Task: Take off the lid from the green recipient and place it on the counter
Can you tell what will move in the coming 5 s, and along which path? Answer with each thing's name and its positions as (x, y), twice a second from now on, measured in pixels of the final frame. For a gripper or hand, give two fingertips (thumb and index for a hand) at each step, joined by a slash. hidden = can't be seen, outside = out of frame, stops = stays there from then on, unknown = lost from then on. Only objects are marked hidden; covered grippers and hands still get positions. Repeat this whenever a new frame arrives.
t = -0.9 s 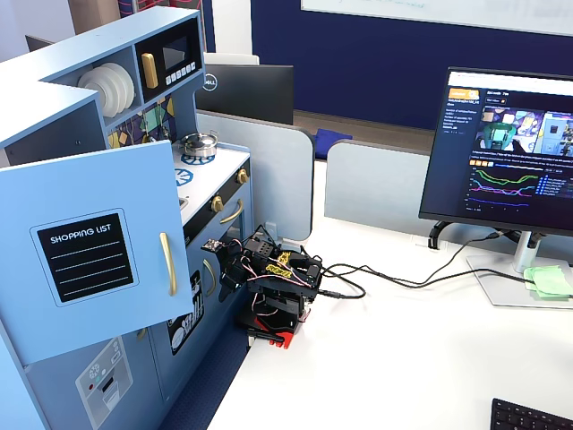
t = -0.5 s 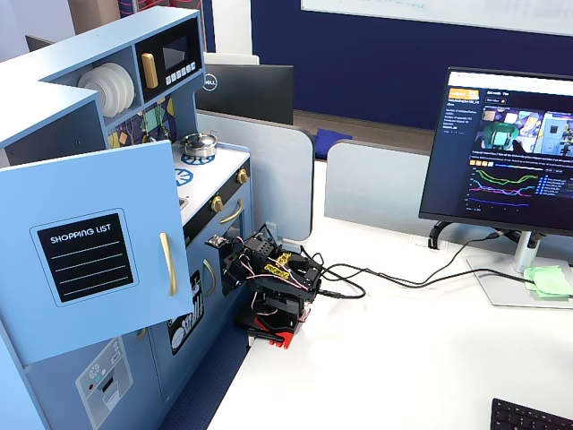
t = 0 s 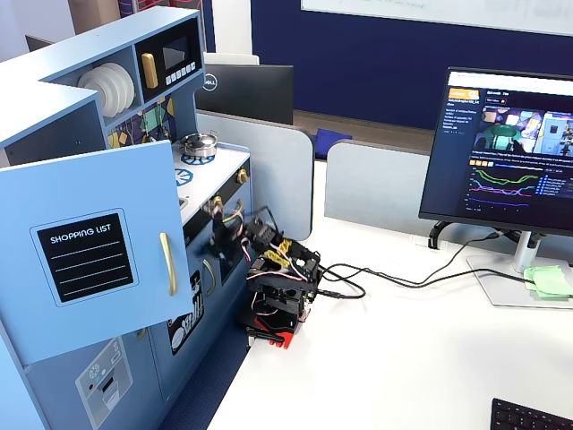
green lid: hidden hidden hidden hidden hidden hidden (187, 156) (185, 172) (184, 181) stops
black robot gripper: (200, 254)/(201, 247) (170, 202)/(169, 183) (163, 197)/(165, 182) (157, 192)/(161, 182) (169, 182)/(175, 174) (182, 172)/(188, 167) (195, 162)/(201, 159) (192, 176)/(199, 173) (186, 185)/(198, 179) (188, 200)/(206, 192) (206, 237)/(218, 232)
human hand: outside outside outside (565, 377)/(568, 325) outside outside outside outside (553, 383)/(534, 337) outside outside

